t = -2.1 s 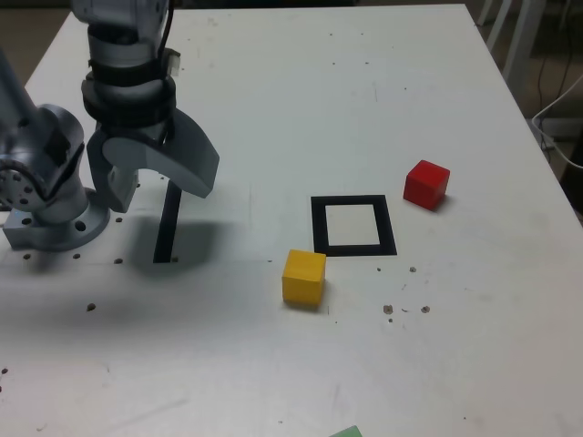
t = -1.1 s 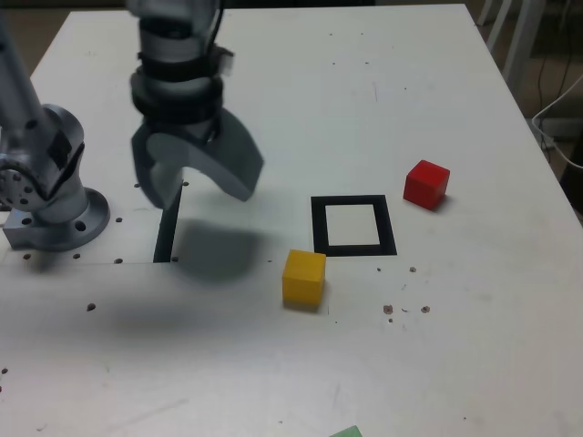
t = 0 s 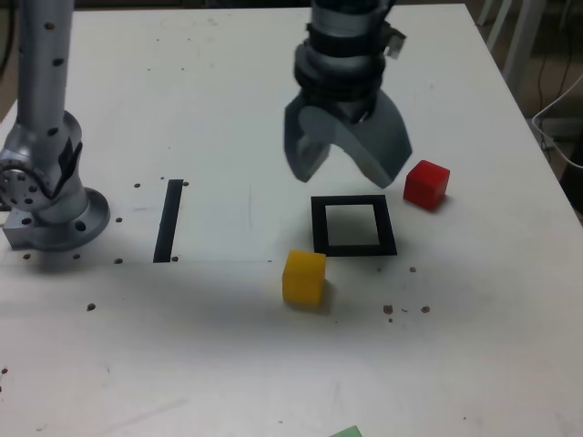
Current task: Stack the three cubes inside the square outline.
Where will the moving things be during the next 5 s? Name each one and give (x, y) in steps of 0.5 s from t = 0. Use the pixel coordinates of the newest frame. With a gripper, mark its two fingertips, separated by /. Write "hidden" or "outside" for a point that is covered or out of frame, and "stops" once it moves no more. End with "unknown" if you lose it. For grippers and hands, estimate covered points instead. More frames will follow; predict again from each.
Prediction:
red cube: (426, 185) (426, 185) (426, 185) (426, 185) (416, 185) (391, 184) (365, 183) (350, 200) (352, 212) (352, 216) (352, 217)
gripper: (389, 206)/(315, 173) (441, 201)/(371, 168) (462, 211)/(396, 178) (423, 201)/(404, 190) (418, 205)/(401, 196) (412, 204)/(394, 195) (370, 202)/(349, 197) (355, 222)/(334, 219) (360, 234)/(339, 231) (411, 242)/(334, 231) (400, 223)/(318, 214)

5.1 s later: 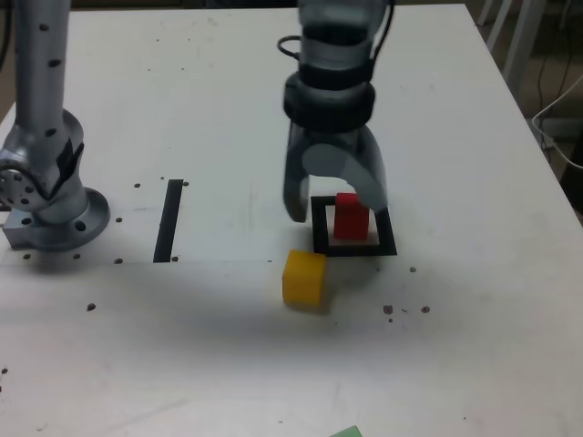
yellow cube: (304, 278) (304, 278) (304, 278) (304, 278) (304, 278) (290, 267) (307, 219) (332, 181) (351, 184) (351, 193) (352, 191)
gripper: (389, 218)/(306, 209) (354, 248)/(267, 232) (343, 284)/(257, 263) (335, 310)/(273, 293) (302, 299)/(282, 294) (293, 290)/(274, 284) (301, 236)/(280, 231) (337, 196)/(317, 193) (356, 206)/(336, 203) (355, 215)/(335, 212) (380, 216)/(336, 208)

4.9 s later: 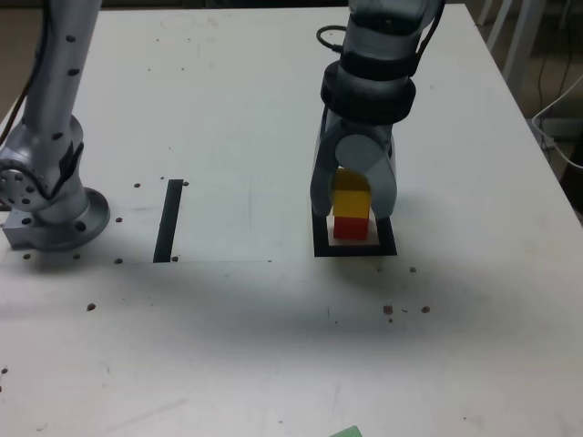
gripper: (357, 213)/(336, 209) (410, 219)/(329, 203) (388, 193)/(304, 181) (375, 257)/(284, 226) (365, 367)/(278, 304) outside/(283, 367) outside/(298, 422) outside outside outside outside

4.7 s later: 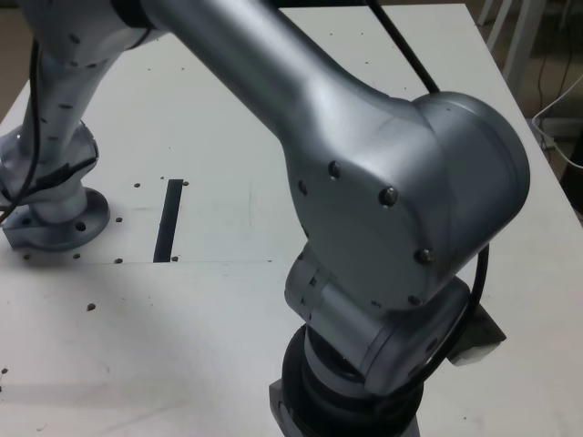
green cube: hidden (339, 325) (348, 258) (363, 147) (356, 155) (352, 162) (354, 164) stops
gripper: outside (335, 424)/(322, 405) (365, 242)/(347, 233) (369, 158)/(351, 154) (358, 164)/(341, 161) (358, 171)/(340, 168) (359, 175)/(339, 171) (417, 186)/(331, 168) (414, 157)/(325, 144) (381, 143)/(291, 131) (305, 153)/(219, 143)

